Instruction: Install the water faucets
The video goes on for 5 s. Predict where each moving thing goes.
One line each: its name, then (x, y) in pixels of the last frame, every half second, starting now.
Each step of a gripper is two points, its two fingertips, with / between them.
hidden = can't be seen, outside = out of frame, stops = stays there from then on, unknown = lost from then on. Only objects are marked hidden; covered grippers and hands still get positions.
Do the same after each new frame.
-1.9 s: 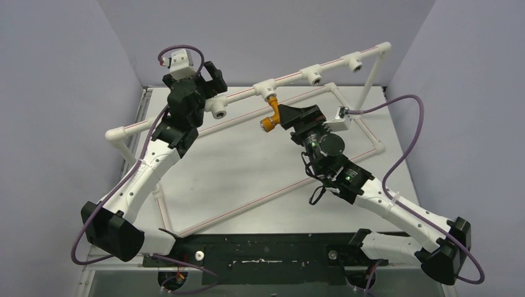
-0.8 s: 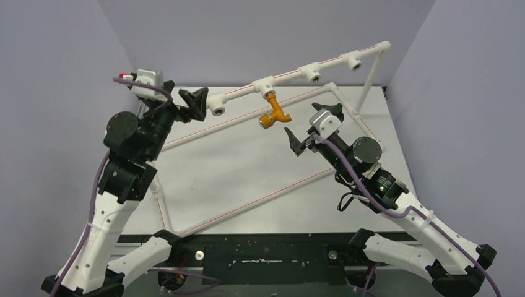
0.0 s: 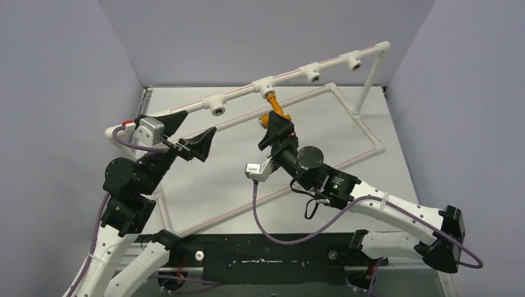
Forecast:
orange water faucet: (275, 113) (274, 112) (272, 112) (273, 106) (280, 99) stops
robot's right gripper: (273, 132)/(269, 113) (274, 121)/(269, 106) (273, 110)/(273, 106) (271, 109)/(279, 103) (276, 100)/(284, 100) (277, 98)/(280, 102) (274, 97)/(275, 103) (281, 101)/(290, 117) (289, 110)/(313, 111) (285, 127)/(308, 101) (282, 118)/(285, 97)

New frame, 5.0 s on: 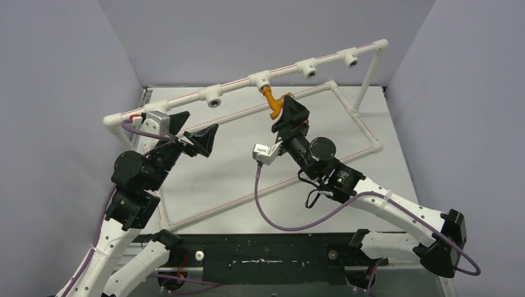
robot's right gripper: (282, 117)/(284, 96) (278, 110)/(277, 95) (278, 104)/(279, 101) (274, 108)/(280, 104) (268, 109)/(275, 108) (270, 107)/(273, 111) (276, 100)/(279, 112) (285, 101)/(299, 110) (275, 113)/(301, 95) (277, 128)/(288, 101) (276, 116)/(271, 99)

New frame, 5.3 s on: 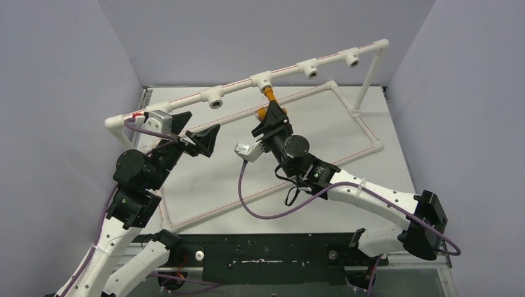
orange water faucet: (270, 107) (269, 105) (272, 100) (276, 100) stops
robot's right gripper: (273, 109)/(270, 102) (270, 107)/(272, 102) (268, 105)/(277, 102) (274, 100)/(278, 102) (274, 99)/(276, 105) (282, 103)/(296, 114) (285, 104)/(314, 95) (281, 123)/(297, 94) (282, 116)/(279, 96) (276, 106)/(272, 97) (274, 105)/(277, 100)

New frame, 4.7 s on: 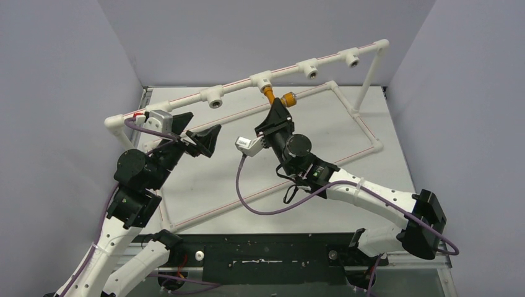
orange water faucet: (279, 101) (275, 103) (272, 105) (271, 106) (270, 106) (270, 107) (270, 107) (270, 107) (270, 107) (268, 104) (271, 96)
robot's right gripper: (276, 102)/(276, 99) (271, 106)/(276, 101) (270, 103)/(277, 102) (270, 102)/(273, 105) (269, 103)/(279, 112) (278, 105)/(298, 104) (275, 116)/(298, 91) (275, 122)/(277, 99) (273, 109)/(269, 95) (269, 104)/(271, 98) (266, 99)/(275, 96)

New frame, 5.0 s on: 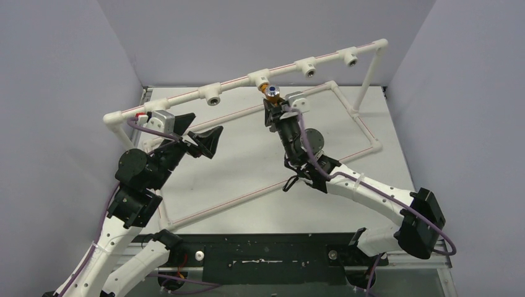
robot's right gripper: (266, 99)/(275, 96) (267, 98)/(271, 101) (269, 99)/(271, 105) (281, 101)/(293, 111) (291, 107)/(319, 102) (295, 116)/(320, 94) (286, 116)/(288, 95) (278, 109)/(274, 95) (275, 102)/(276, 98) (270, 104)/(276, 101) (272, 105)/(278, 106)

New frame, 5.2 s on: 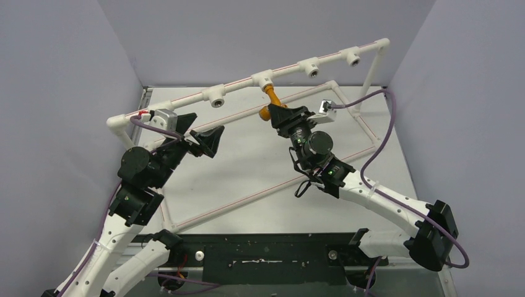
robot's right gripper: (272, 104)/(277, 107) (271, 101)/(274, 107) (287, 100)/(300, 111) (291, 109)/(317, 106) (290, 120)/(313, 98) (280, 122)/(284, 100) (275, 112)/(273, 96) (272, 105)/(272, 101) (269, 103)/(275, 98) (270, 98)/(276, 98) (272, 98)/(273, 102)

